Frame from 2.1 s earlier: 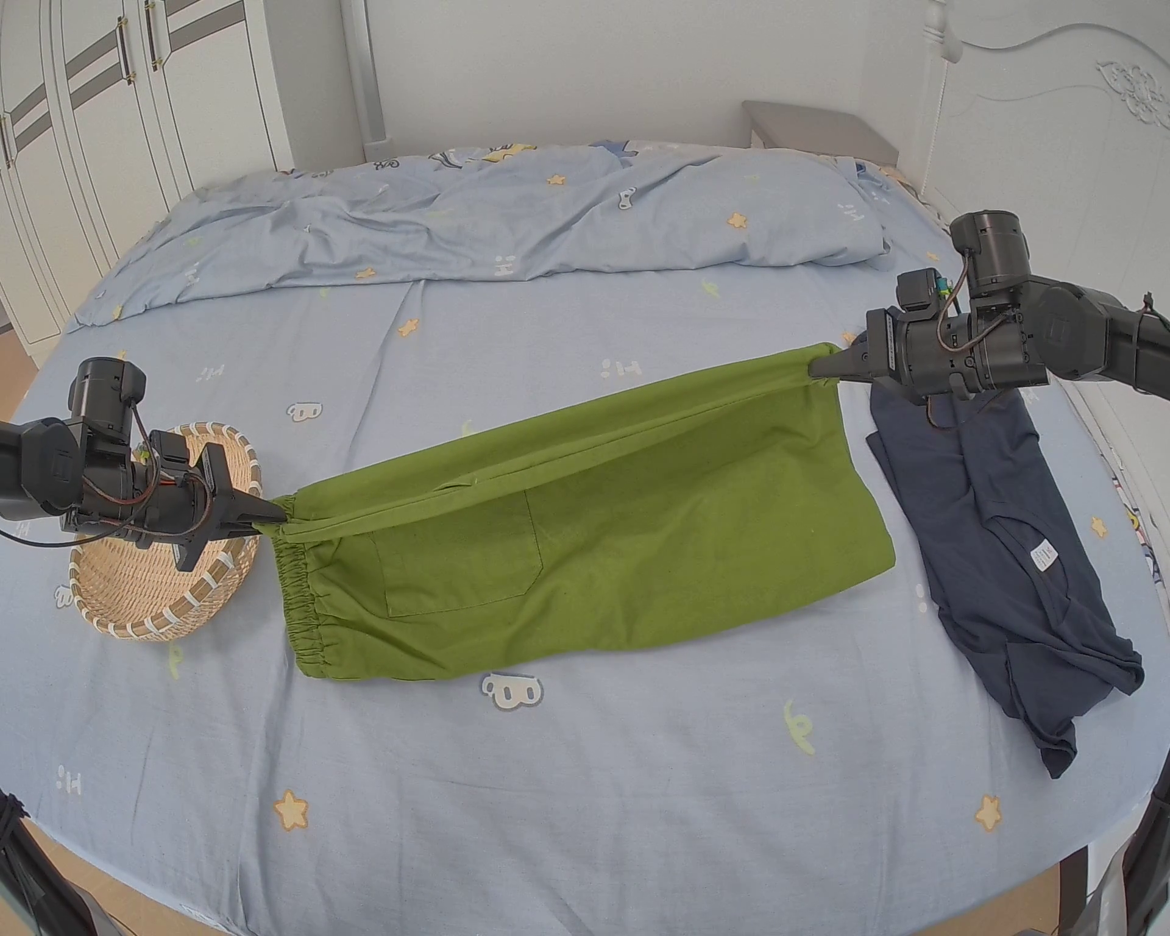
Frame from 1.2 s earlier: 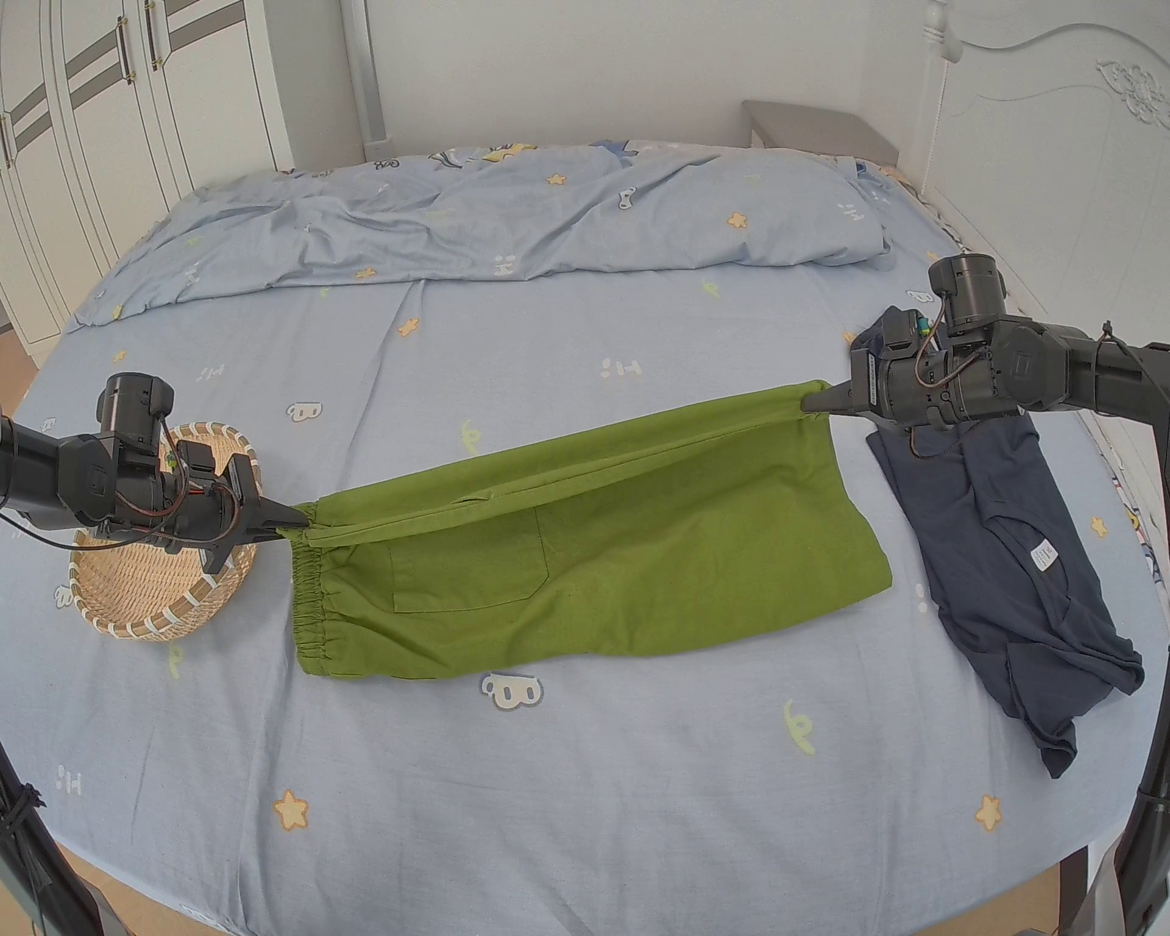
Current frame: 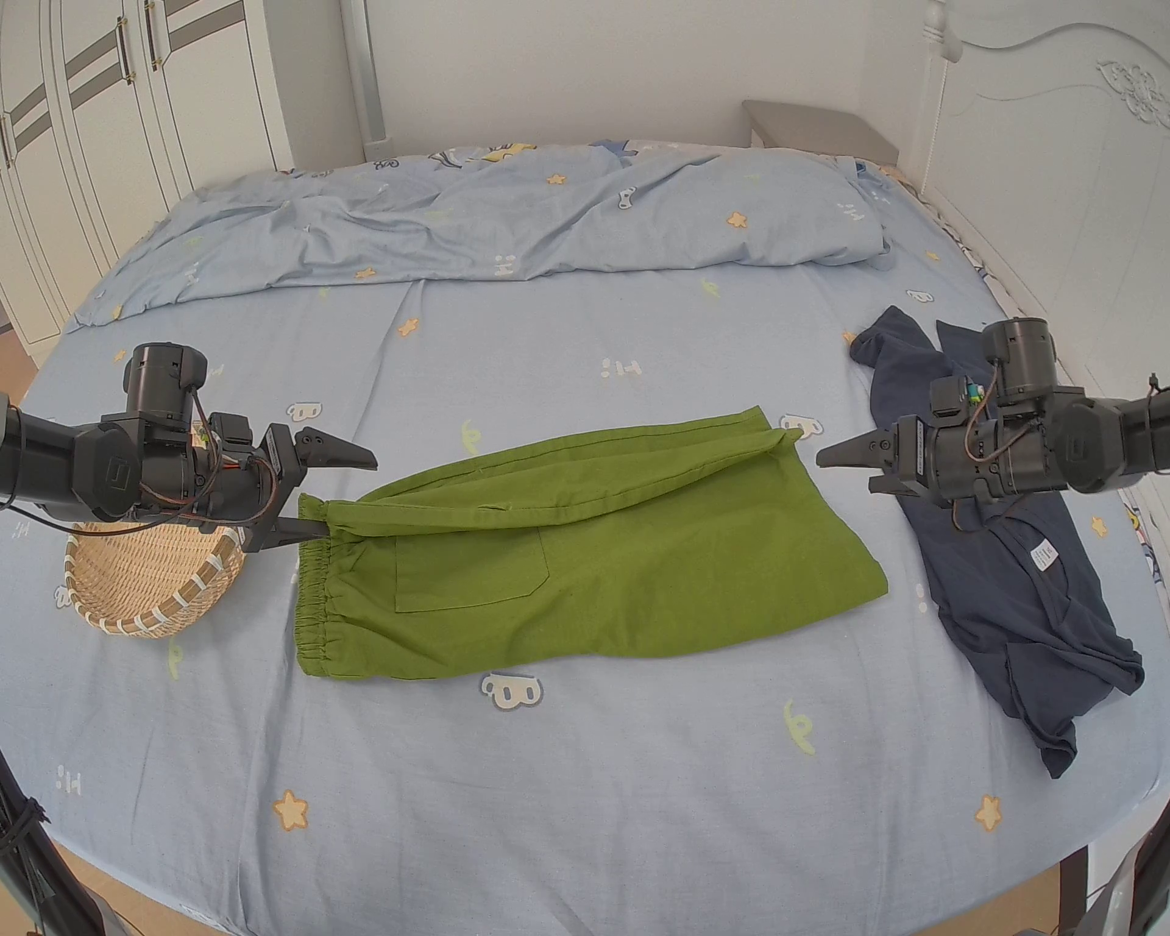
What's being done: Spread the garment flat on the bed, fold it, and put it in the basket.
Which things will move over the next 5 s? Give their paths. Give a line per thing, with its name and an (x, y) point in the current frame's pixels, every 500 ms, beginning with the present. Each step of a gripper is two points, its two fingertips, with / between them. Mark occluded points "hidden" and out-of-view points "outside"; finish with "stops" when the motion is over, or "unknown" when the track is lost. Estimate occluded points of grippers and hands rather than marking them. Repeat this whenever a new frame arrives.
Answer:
robot's left gripper: (322, 521)/(366, 457) (346, 473)/(386, 409) (354, 477)/(391, 413) (317, 559)/(355, 492) (292, 613)/(336, 573) (310, 616)/(353, 580) (338, 594)/(359, 569) (342, 582)/(348, 575) (333, 577)/(338, 570) stops
robot's right gripper: (814, 463)/(864, 487) (881, 415)/(920, 449) (899, 395)/(935, 430) (900, 392)/(936, 427) (898, 395)/(933, 430) (896, 397)/(931, 432) (895, 396)/(930, 431) (862, 455)/(905, 494) (833, 539)/(880, 565) (807, 563)/(848, 592) (805, 555)/(832, 586)

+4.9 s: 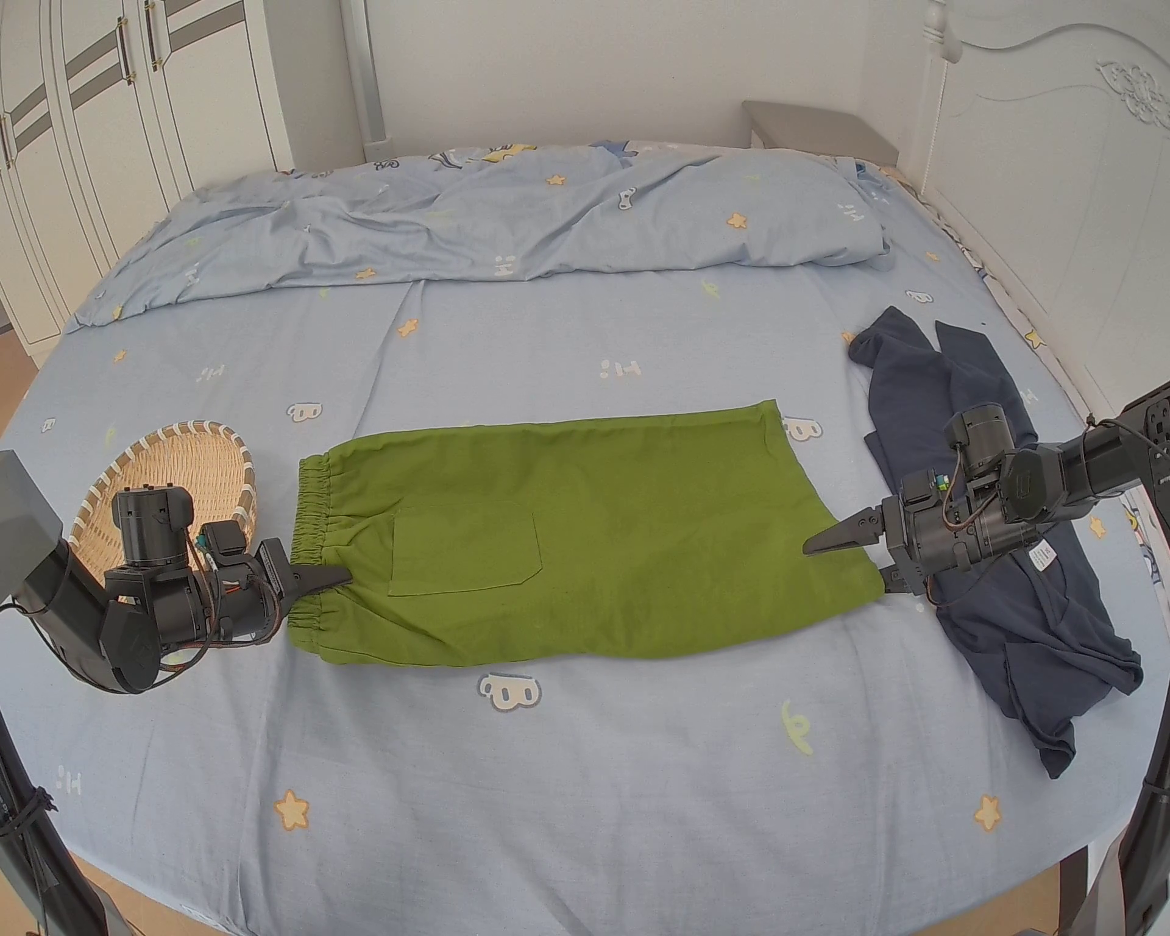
green shorts: (580, 536) (580, 536) (583, 581) (570, 684) (561, 695) (494, 691) (519, 693) (545, 695) (609, 706) (616, 711) (623, 716)
robot's left gripper: (335, 576)/(341, 568) (334, 574)/(340, 566) (323, 624)/(330, 615) (292, 718)/(299, 713) (273, 711)/(280, 706) (192, 649)/(199, 644) (201, 636)/(211, 637) (375, 609)/(392, 613) (579, 622)/(601, 626) (671, 664)/(714, 670) (680, 644)/(807, 620)
robot's right gripper: (800, 553)/(835, 590) (824, 562)/(827, 566) (847, 593)/(849, 597) (854, 739)/(856, 741) (838, 754)/(863, 768) (870, 668)/(909, 676) (886, 639)/(923, 645) (903, 628)/(938, 633) stops

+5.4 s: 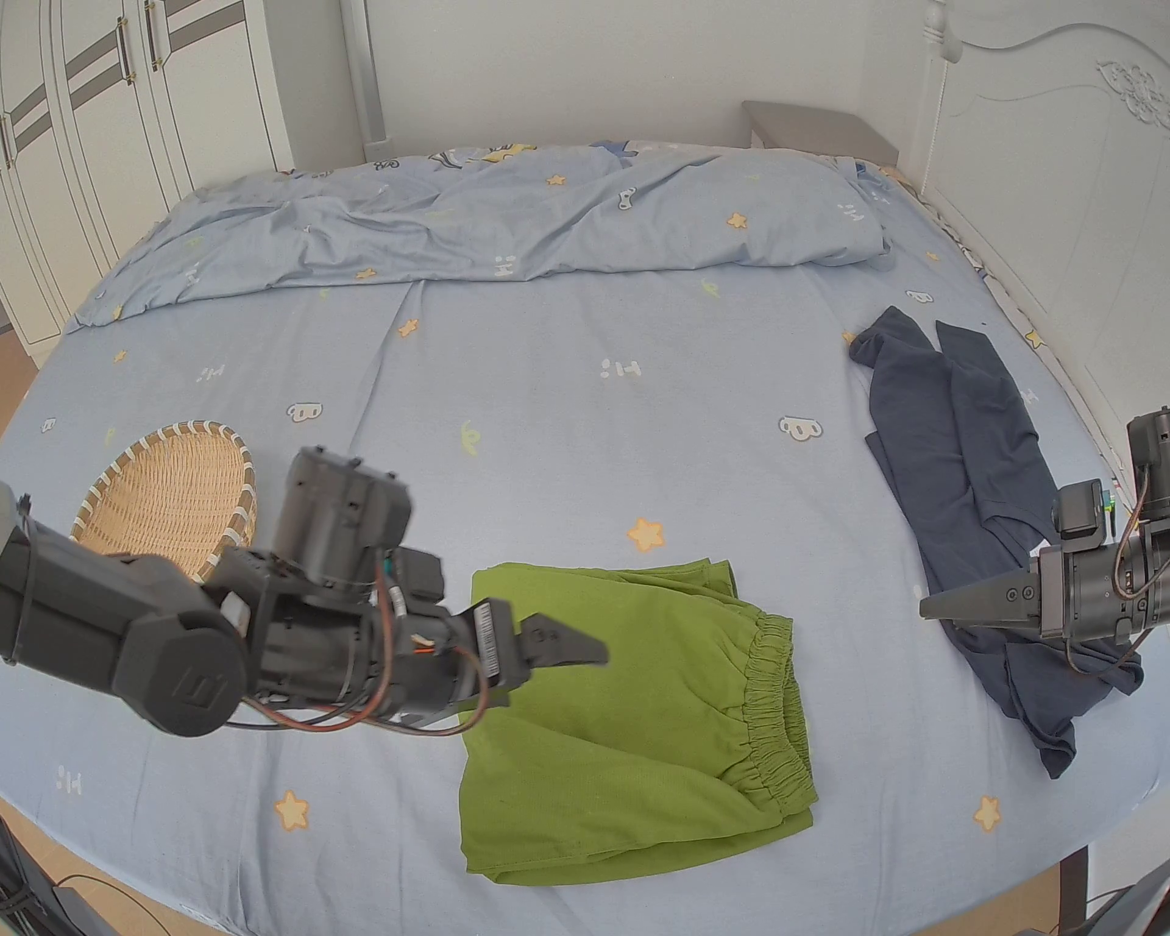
green shorts: (629, 720) (629, 720) (631, 721) (639, 723) (621, 701) (545, 615) (524, 586) (525, 588) (483, 586) (397, 505) (331, 420)
robot's left gripper: (507, 687)/(599, 647) (439, 716)/(509, 684) (490, 733)/(556, 703) (543, 753)/(606, 731) (550, 733)/(556, 730) (485, 586)/(492, 582) (470, 548)/(476, 544) (474, 553)/(479, 549) (450, 544)/(456, 541) (345, 437)/(350, 433) (297, 344)/(301, 340)
robot's right gripper: (918, 612)/(950, 618) (937, 598)/(964, 604) (940, 596)/(966, 602) (937, 600)/(963, 604) stops

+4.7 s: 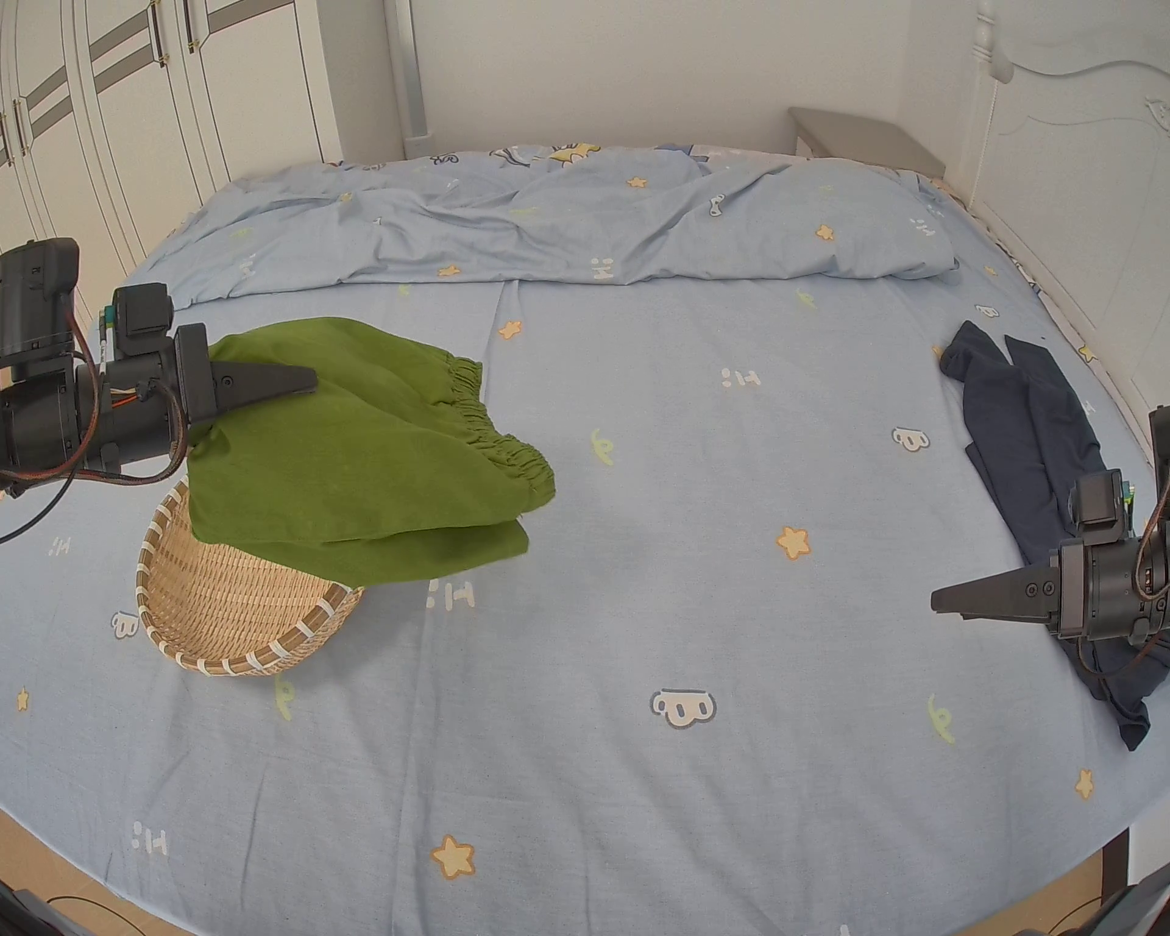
green shorts: (358, 453) (313, 399) (267, 442) (274, 519) (296, 525) stops
robot's left gripper: (301, 371)/(306, 367) (246, 301)/(250, 297) (215, 359)/(219, 355) (199, 494)/(203, 491) (236, 541)/(240, 537) (222, 569)/(265, 533) (151, 527)/(206, 488) (109, 509)/(166, 477) (84, 704)/(124, 750) (62, 788)/(137, 845) (29, 782)/(96, 800)
robot's right gripper: (930, 604)/(957, 610) (931, 603)/(958, 608) (932, 604)/(959, 609) (937, 609)/(961, 610) (941, 613)/(963, 612) (942, 611)/(963, 611) (949, 601)/(973, 601) (1040, 675)/(1049, 623) (1064, 855)/(1081, 753) (1036, 908)/(1076, 809) (1109, 777)/(1161, 741)

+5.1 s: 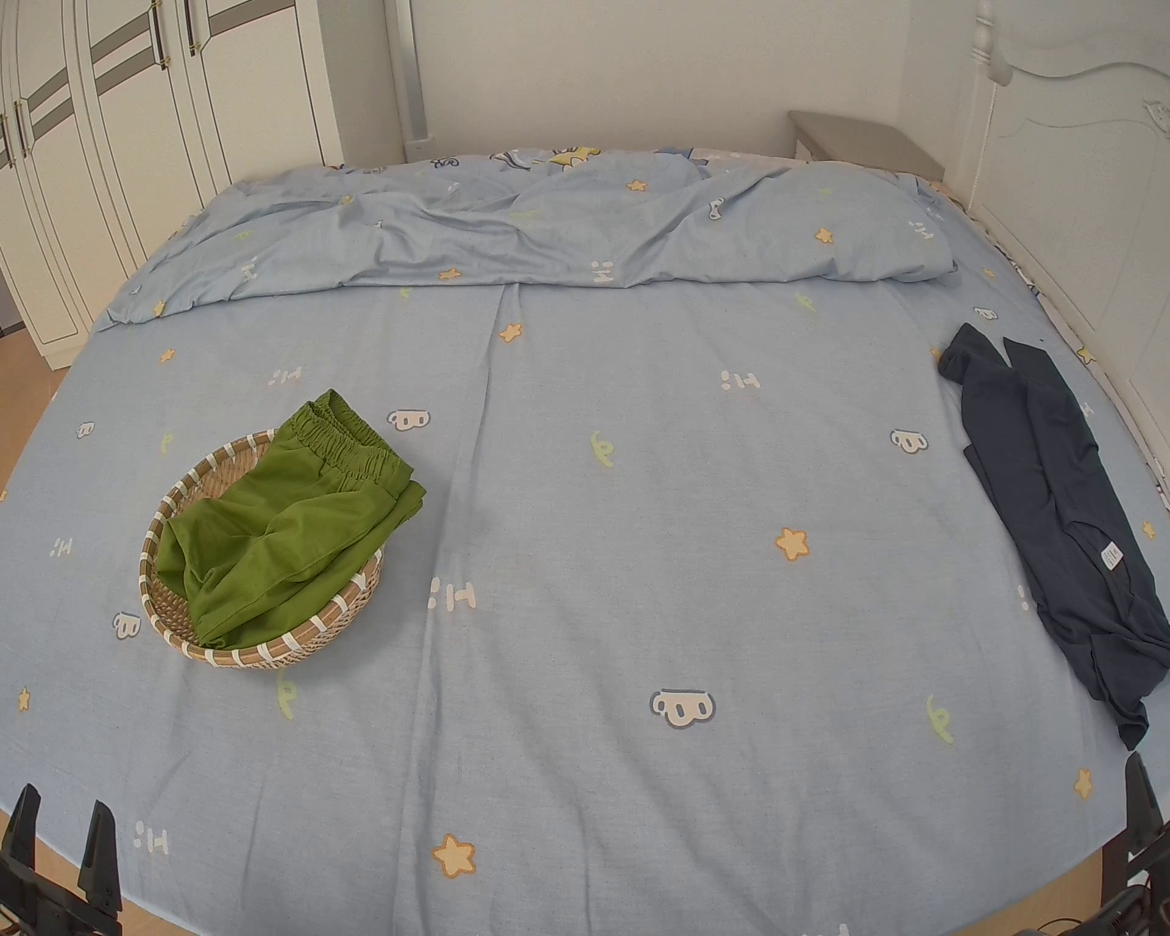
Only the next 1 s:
robot's left gripper: (30, 781)/(97, 800) (51, 783)/(135, 831) (52, 784)/(134, 829)
robot's right gripper: (1124, 760)/outside (1097, 788)/(1159, 746) (1099, 786)/(1161, 743)

